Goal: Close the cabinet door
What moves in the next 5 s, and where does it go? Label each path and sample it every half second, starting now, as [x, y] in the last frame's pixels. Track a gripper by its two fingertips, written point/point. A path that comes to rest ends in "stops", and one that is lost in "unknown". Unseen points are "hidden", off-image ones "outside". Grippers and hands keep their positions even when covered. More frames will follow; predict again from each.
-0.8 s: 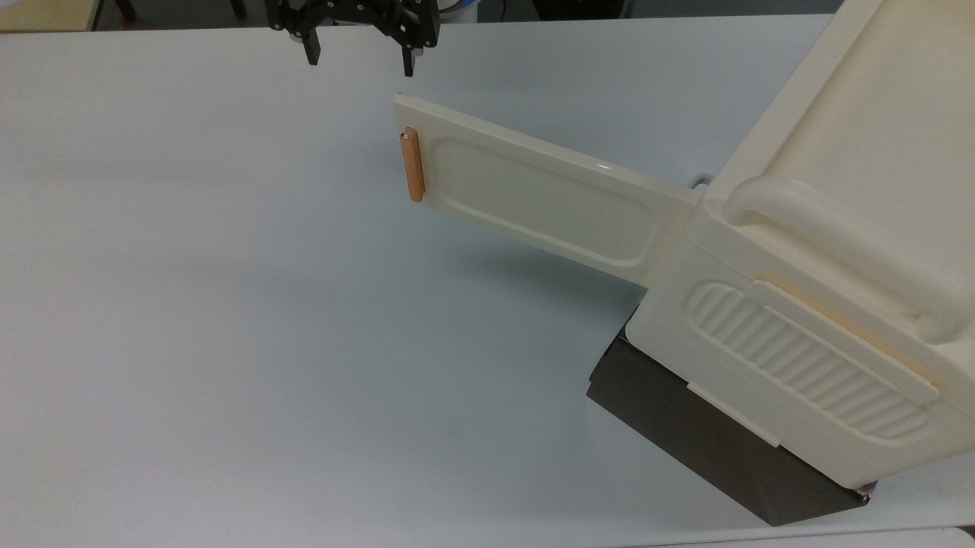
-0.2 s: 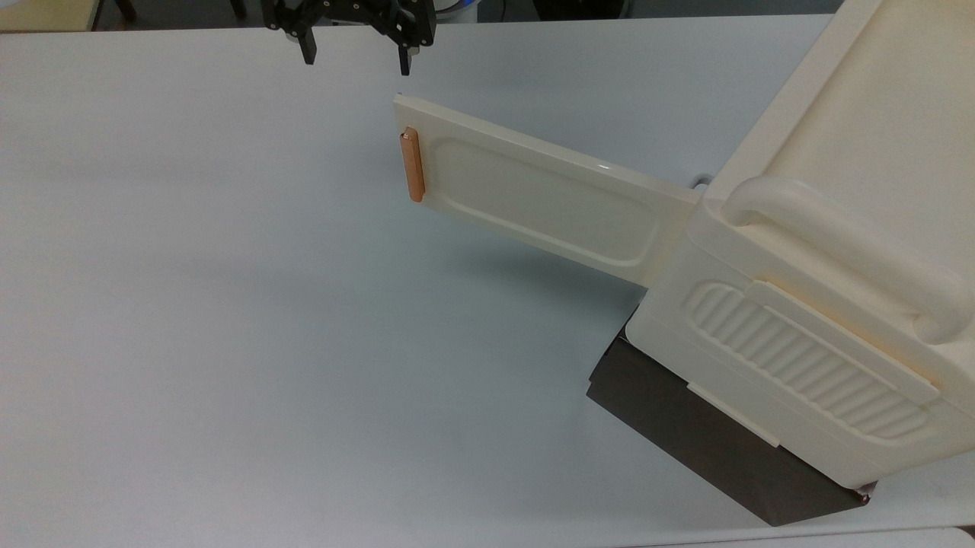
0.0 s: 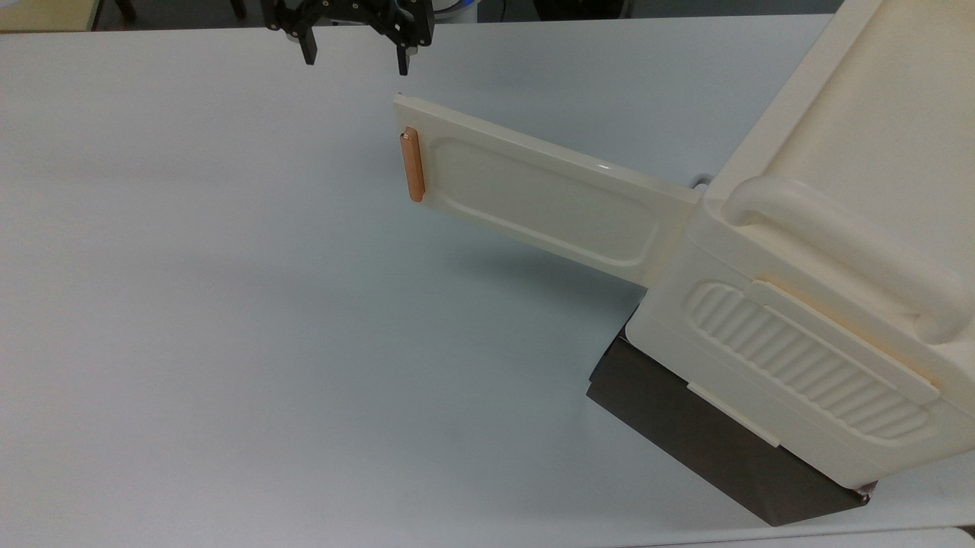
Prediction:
cream cabinet door with copper handle: [542, 193] [542, 193] [542, 193] [542, 193] [542, 193] [582, 165] [628, 140] [692, 132] [757, 131] stops
gripper: [318, 67]/[403, 77] [349, 80]/[362, 82] [331, 81]/[332, 82] [324, 92]/[325, 92] [415, 146]/[415, 146] [491, 136]/[492, 136] [519, 117]/[520, 117] [684, 64]/[686, 64] [650, 76]/[652, 75] [437, 107]/[439, 107] [337, 64]/[350, 66]

